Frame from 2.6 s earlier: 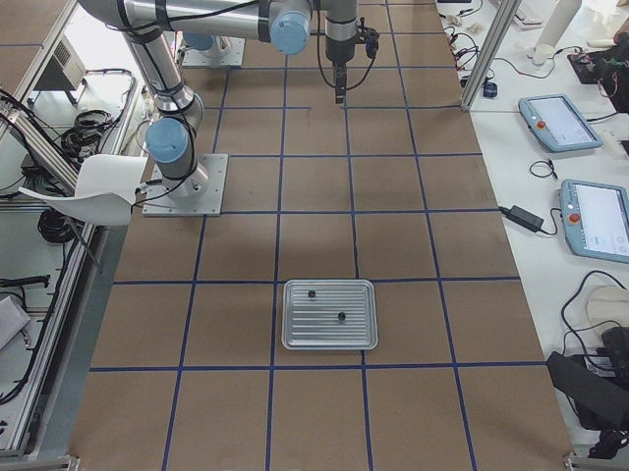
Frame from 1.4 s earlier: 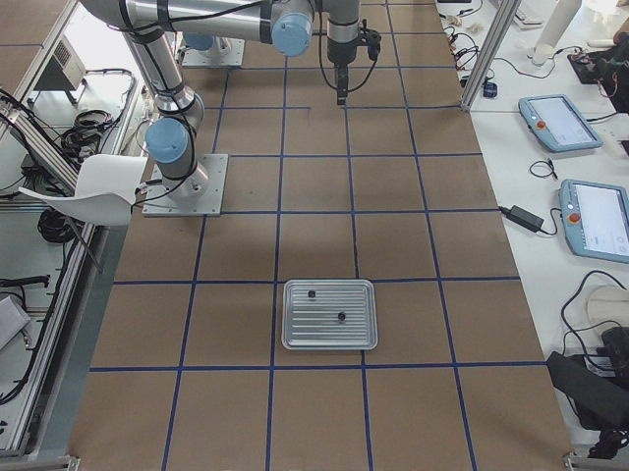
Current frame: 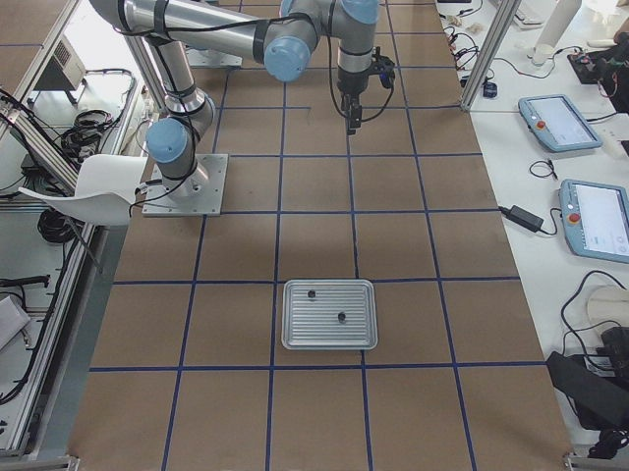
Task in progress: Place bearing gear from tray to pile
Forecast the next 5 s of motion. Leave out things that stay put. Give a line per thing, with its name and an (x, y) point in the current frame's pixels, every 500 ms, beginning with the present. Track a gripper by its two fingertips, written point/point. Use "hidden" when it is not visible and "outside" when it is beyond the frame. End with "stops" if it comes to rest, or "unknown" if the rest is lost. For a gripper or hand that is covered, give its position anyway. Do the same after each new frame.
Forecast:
small black bearing gear: (312, 293) (312, 293) (312, 293) (312, 293) (312, 293) (312, 293) (312, 293) (314, 290) (316, 286) (322, 269) (342, 195)
robot's right gripper: (346, 109)/(351, 132) (342, 168)/(351, 195) (339, 225)/(354, 251) (322, 272)/(343, 294) (301, 291)/(319, 308) (302, 293)/(316, 307) (308, 289)/(320, 302) (308, 290)/(319, 301) (311, 292)/(316, 297) (319, 265)/(325, 270) (340, 193)/(344, 198)

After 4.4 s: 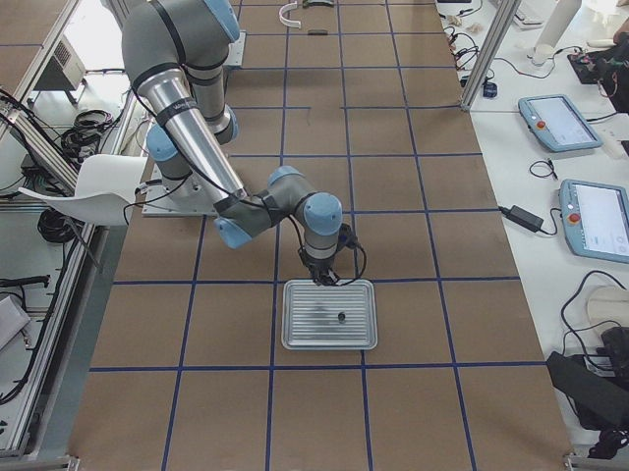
small black bearing gear: (317, 283) (340, 206) (343, 161) (344, 119) (338, 112) (334, 108) (334, 108) hidden hidden hidden (334, 108)
robot's left gripper: outside outside outside outside outside outside outside (351, 36)/(353, 48) (350, 79)/(354, 92) (344, 94)/(347, 109) (336, 100)/(338, 114)
robot's right gripper: (316, 277)/(321, 283) (339, 201)/(343, 207) (346, 159)/(349, 164) (343, 115)/(344, 120) (334, 106)/(334, 110) (337, 102)/(337, 110) (353, 106)/(358, 123) (363, 127)/(373, 147) (361, 174)/(374, 196) (341, 239)/(360, 262) (338, 288)/(360, 309)

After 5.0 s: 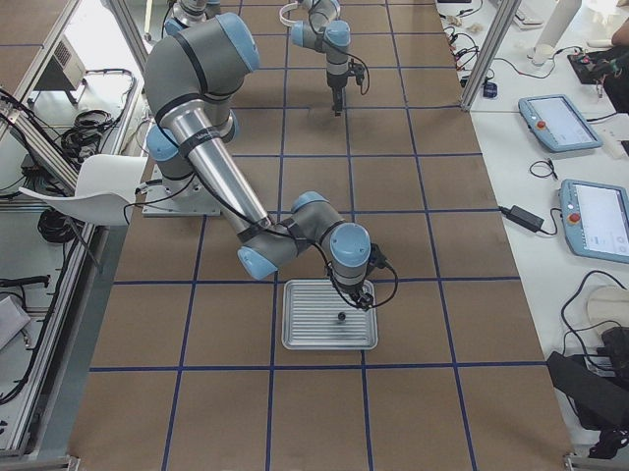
small black bearing gear: (341, 316) (341, 316) (342, 317) (347, 289) (358, 235) (368, 181) (360, 126) (352, 107) (346, 106) stops
robot's left gripper: (336, 99)/(339, 114) (337, 105)/(338, 112) (343, 99)/(344, 102) (353, 60)/(353, 64) (352, 12)/(351, 15) (331, 11)/(330, 13) (325, 18)/(324, 21) (338, 11)/(334, 19) (348, 17)/(345, 26) (349, 30)/(348, 40) (348, 59)/(351, 71)
robot's right gripper: (338, 286)/(359, 307) (338, 302)/(359, 320) (339, 309)/(357, 322) (340, 316)/(347, 321) (344, 282)/(349, 287) (367, 185)/(372, 191) (362, 114)/(364, 119) (350, 107)/(350, 111) (348, 102)/(348, 107) (358, 84)/(361, 102) (347, 78)/(350, 97)

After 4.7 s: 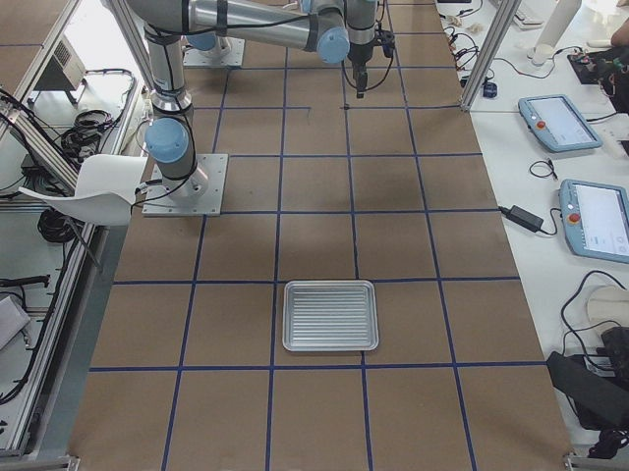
robot's left gripper: (350, 38)/(351, 49) (345, 73)/(348, 84) (342, 94)/(345, 107) (347, 98)/(349, 111) (347, 103)/(348, 110) (348, 99)/(348, 103) (353, 50)/(353, 54) (338, 18)/(338, 21) (329, 14)/(329, 17) (325, 19)/(325, 22) (324, 20)/(323, 23)
robot's right gripper: (356, 80)/(359, 98) (339, 78)/(343, 98) stops

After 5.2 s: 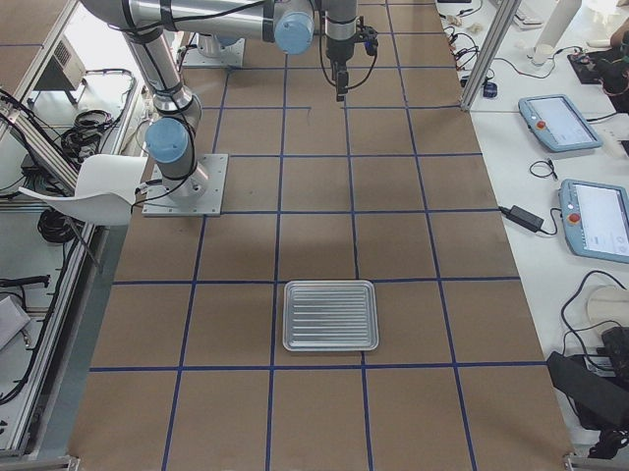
robot's left gripper: (325, 19)/(324, 22) (336, 8)/(335, 16) outside/(349, 5) outside outside stops

